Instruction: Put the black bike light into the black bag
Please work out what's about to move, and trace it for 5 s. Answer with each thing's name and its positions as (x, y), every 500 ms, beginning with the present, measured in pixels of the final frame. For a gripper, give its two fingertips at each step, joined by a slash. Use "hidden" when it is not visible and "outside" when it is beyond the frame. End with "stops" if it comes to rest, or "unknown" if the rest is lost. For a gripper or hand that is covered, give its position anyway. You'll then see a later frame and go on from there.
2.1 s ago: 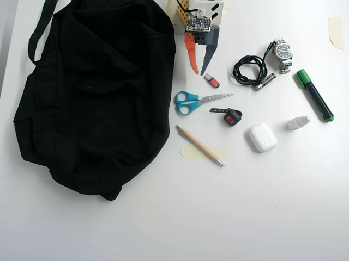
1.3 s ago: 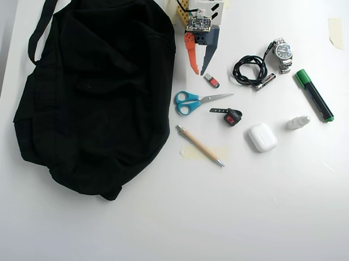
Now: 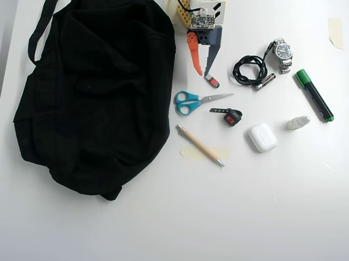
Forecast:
black bike light with strap: (231, 116) (231, 116) (231, 116) (231, 116) (231, 116) (231, 116) (231, 116) (231, 116) (231, 116) (232, 116) (239, 111)
orange and gray gripper: (201, 76)/(206, 76) (220, 67)/(225, 67) (223, 90)/(227, 90) (216, 103)/(232, 98) (207, 110)/(239, 101) (216, 118)/(243, 107) (219, 122)/(244, 113) (218, 123)/(243, 113) (220, 124)/(243, 115) (227, 124)/(241, 117) (235, 116)/(247, 111)

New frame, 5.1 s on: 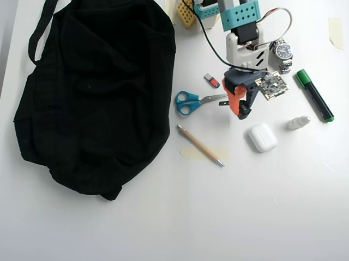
black bike light with strap: (240, 109) (219, 105) (190, 101) (142, 90) (113, 79) (110, 80) (107, 81) stops
orange and gray gripper: (237, 115)/(249, 109) (215, 111)/(228, 107) (185, 106)/(199, 104) (134, 91)/(147, 95) (113, 80)/(123, 85) (143, 81)/(151, 85) (173, 83)/(179, 85) (196, 82)/(200, 82) (192, 73)/(196, 73) (190, 65)/(194, 66) (190, 64)/(194, 65)

